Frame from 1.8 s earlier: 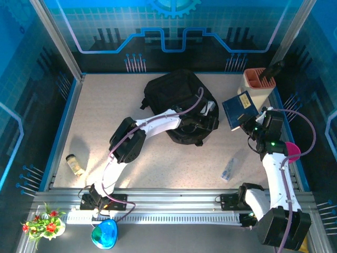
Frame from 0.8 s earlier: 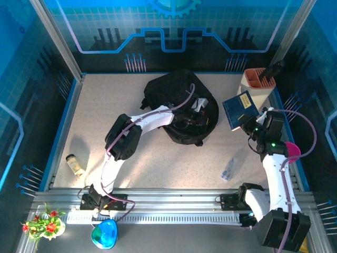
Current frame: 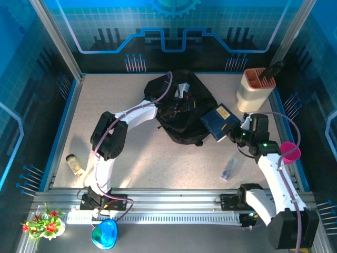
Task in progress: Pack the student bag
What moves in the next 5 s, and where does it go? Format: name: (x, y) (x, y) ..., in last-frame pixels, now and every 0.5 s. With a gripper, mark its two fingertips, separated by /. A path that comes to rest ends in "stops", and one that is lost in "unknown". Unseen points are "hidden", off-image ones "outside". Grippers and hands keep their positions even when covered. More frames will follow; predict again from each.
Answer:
dark blue notebook: (221, 122) (213, 119) (211, 116) (205, 115) (199, 114) (192, 112) (180, 105) (178, 105) hidden hidden hidden
robot's left gripper: (194, 106)/(194, 106) (186, 109)/(194, 109) (185, 115)/(195, 118) (189, 104)/(190, 104) (189, 95)/(190, 95) (190, 95)/(190, 95) (188, 94)/(189, 94) (188, 94)/(188, 94) (178, 105)/(189, 106) (147, 119)/(153, 115) (155, 113)/(158, 110)
robot's right gripper: (224, 128)/(225, 129) (215, 124)/(216, 126) (213, 122)/(214, 123) (216, 126)/(217, 127) (206, 125)/(207, 126) (197, 117)/(198, 118) (184, 106)/(185, 107) (188, 110)/(193, 118) (221, 109)/(230, 118) (220, 111)/(231, 120) (214, 115)/(223, 123)

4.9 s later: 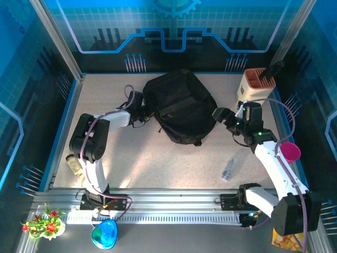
black backpack: (181, 106) (182, 106) (181, 106) (170, 106) (167, 106) (166, 106) (166, 106) (166, 106) (166, 106) (166, 106) (167, 104)
robot's left gripper: (154, 114)/(157, 111) (155, 113)/(158, 110) (157, 110)/(157, 110) (149, 113)/(150, 112) (149, 115)/(149, 114) (148, 115)/(148, 115) (150, 115)/(150, 115) (150, 115)/(150, 115) (149, 115)/(149, 115) (148, 116)/(148, 116) (151, 110)/(151, 110)
robot's right gripper: (215, 113)/(225, 121) (208, 124)/(218, 131) (205, 132)/(212, 137) (198, 113)/(205, 116) (192, 116)/(203, 118) (166, 132)/(176, 133) (158, 127)/(167, 129) (162, 128)/(165, 128) (175, 132)/(175, 132) (198, 134)/(198, 134) (198, 129)/(199, 129)

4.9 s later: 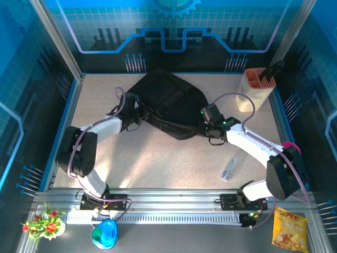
black backpack: (168, 104) (163, 102) (158, 102) (157, 102) (157, 103) (159, 103) (163, 104) (163, 106) stops
robot's left gripper: (151, 112)/(151, 112) (137, 114)/(143, 108) (142, 134)/(147, 125) (149, 133)/(151, 128) (153, 130)/(154, 130) (154, 128)/(154, 128) (147, 122)/(147, 121) (125, 129)/(132, 119) (142, 135)/(146, 127) (145, 133)/(146, 132) (147, 135)/(148, 134)
robot's right gripper: (202, 130)/(202, 130) (173, 128)/(174, 128) (154, 134)/(155, 134) (158, 140)/(158, 140) (176, 133)/(177, 133) (192, 125)/(192, 125) (175, 133)/(175, 133) (155, 137)/(156, 137) (155, 137)/(155, 137) (180, 133)/(180, 133) (190, 120)/(190, 120)

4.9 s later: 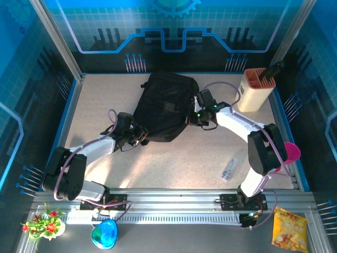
black backpack: (165, 106) (165, 112) (168, 116) (168, 117) (168, 117) (168, 117) (168, 117) (168, 117) (168, 117) (168, 116) (165, 116)
robot's left gripper: (147, 134)/(147, 134) (150, 144)/(152, 142) (145, 134)/(155, 129) (176, 110)/(185, 111) (179, 105)/(187, 108) (177, 107)/(181, 109) (179, 107)/(179, 107) (177, 106)/(177, 107) (169, 107)/(169, 107) (142, 109)/(143, 109) (132, 118)/(138, 117)
robot's right gripper: (189, 122)/(189, 122) (195, 123)/(195, 123) (195, 121)/(206, 123) (206, 113)/(218, 118) (207, 117)/(218, 122) (206, 117)/(217, 123) (206, 117)/(217, 123) (200, 121)/(210, 126) (196, 124)/(202, 126) (199, 121)/(204, 122) (193, 109)/(202, 112)

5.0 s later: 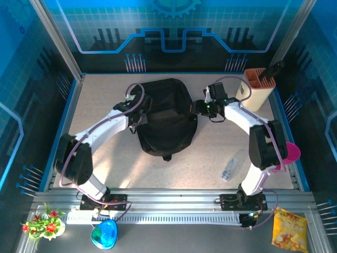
black backpack: (165, 116) (164, 116) (164, 116) (164, 116) (164, 116) (166, 117) (169, 120) (173, 122) stops
clear plastic stationery case: (230, 169) (230, 169) (229, 169) (222, 154) (215, 142) (217, 140) (220, 138) (223, 135) (206, 124) (191, 120) (187, 120)
robot's left gripper: (132, 118)/(138, 117) (120, 113)/(139, 109) (119, 116)/(139, 115) (124, 118)/(144, 116) (134, 124)/(151, 122) (152, 142)/(168, 142) (169, 152)/(184, 152) (184, 153)/(198, 152) (175, 120)/(187, 116) (181, 118)/(188, 113) (186, 118)/(188, 116)
robot's right gripper: (193, 109)/(202, 112) (211, 130)/(227, 134) (218, 158)/(233, 165) (209, 141)/(223, 147) (208, 137)/(223, 141) (209, 143)/(220, 146) (212, 145)/(219, 146) (220, 139)/(227, 140) (204, 128)/(210, 129) (188, 125)/(194, 124) (184, 125)/(190, 124)

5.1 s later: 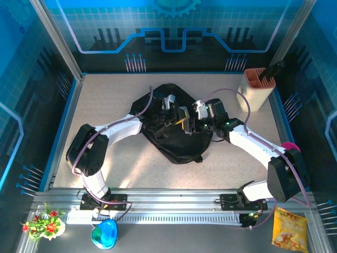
clear plastic stationery case: (186, 120) (179, 107) (176, 101) (178, 104) (182, 109) (186, 113) (185, 118) (185, 126) (187, 132) stops
robot's left gripper: (186, 118)/(187, 117) (175, 102)/(177, 101) (177, 97)/(178, 95) (175, 98)/(176, 96) (157, 110)/(166, 106) (165, 124)/(170, 123) (171, 128)/(173, 129) (174, 131)/(176, 131) (170, 123)/(176, 124) (168, 125)/(175, 128) (168, 125)/(173, 128)
robot's right gripper: (183, 125)/(190, 124) (185, 113)/(192, 116) (179, 107)/(181, 111) (179, 107)/(180, 108) (186, 113)/(187, 114) (190, 120)/(192, 122) (188, 120)/(190, 122) (187, 130)/(189, 131) (189, 137)/(192, 138) stops

